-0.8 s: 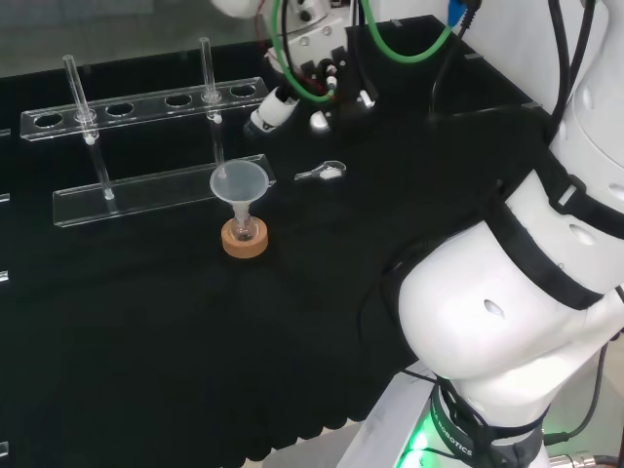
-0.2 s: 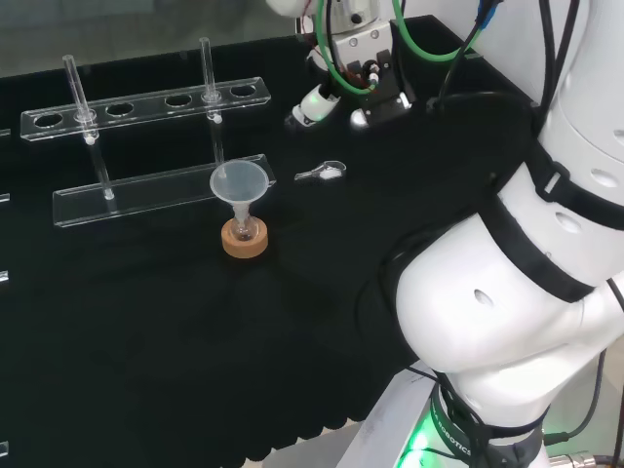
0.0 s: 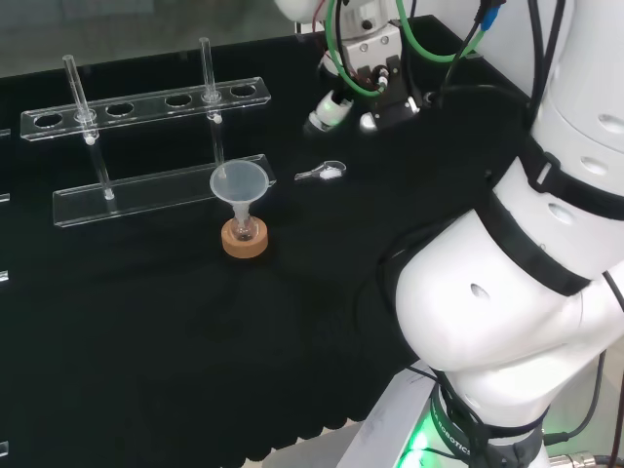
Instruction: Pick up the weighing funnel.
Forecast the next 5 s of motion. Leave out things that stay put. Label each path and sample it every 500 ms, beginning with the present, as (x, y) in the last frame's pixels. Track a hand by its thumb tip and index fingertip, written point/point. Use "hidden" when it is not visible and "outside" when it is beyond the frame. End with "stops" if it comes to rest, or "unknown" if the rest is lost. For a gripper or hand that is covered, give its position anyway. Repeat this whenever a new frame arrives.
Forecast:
five-fingered robot hand: (309, 131)/(334, 102) (333, 142)/(350, 115) (334, 161)/(346, 133) (330, 177)/(340, 148) (326, 183)/(335, 155) (330, 183)/(337, 158) (330, 182)/(338, 159) (328, 182)/(338, 160) (329, 183)/(338, 160) stops

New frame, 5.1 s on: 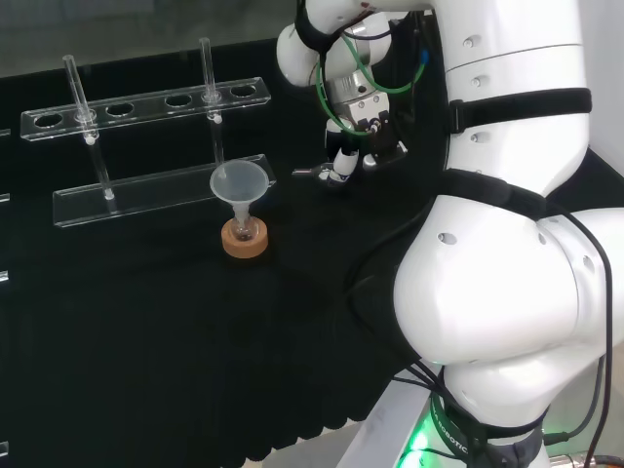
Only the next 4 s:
five-fingered robot hand: (333, 183)/(340, 159) (326, 187)/(335, 160) (322, 185)/(331, 158) (320, 183)/(329, 158) stops

